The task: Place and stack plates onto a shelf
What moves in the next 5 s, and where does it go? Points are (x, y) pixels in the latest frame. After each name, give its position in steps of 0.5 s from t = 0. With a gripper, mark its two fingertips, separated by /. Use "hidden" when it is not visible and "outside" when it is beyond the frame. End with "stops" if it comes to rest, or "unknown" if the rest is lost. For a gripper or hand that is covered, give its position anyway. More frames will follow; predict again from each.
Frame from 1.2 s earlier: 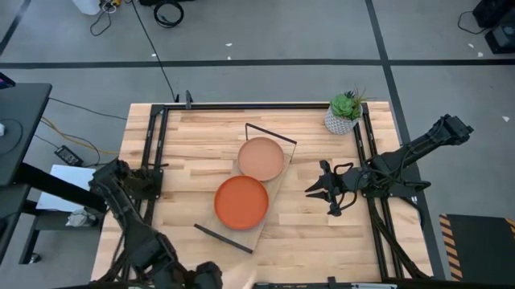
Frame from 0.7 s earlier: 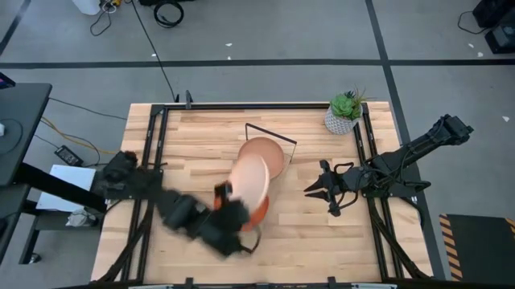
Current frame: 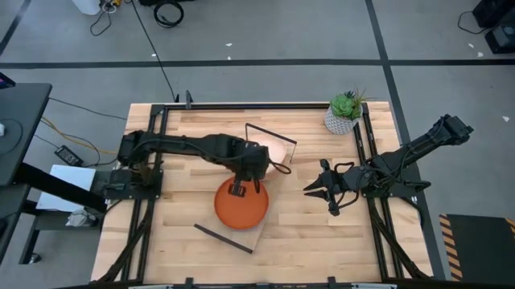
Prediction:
robot's left gripper: (253, 173)/(252, 174) (253, 174)/(252, 175) (250, 173)/(248, 177) (259, 162)/(257, 168) (248, 165)/(247, 170) (240, 150)/(239, 155) (244, 157)/(243, 163) (248, 175)/(248, 177) (230, 175)/(230, 176) (215, 175)/(215, 176) (207, 171)/(207, 172)
robot's right gripper: (304, 194)/(304, 190) (304, 195)/(304, 192) (304, 196)/(303, 192) (304, 197)/(303, 193) (304, 198)/(303, 194) (304, 198)/(303, 195) (304, 199)/(303, 195) (307, 193)/(307, 191) (312, 187)/(312, 187) (317, 170)/(317, 170) (320, 162)/(320, 161)

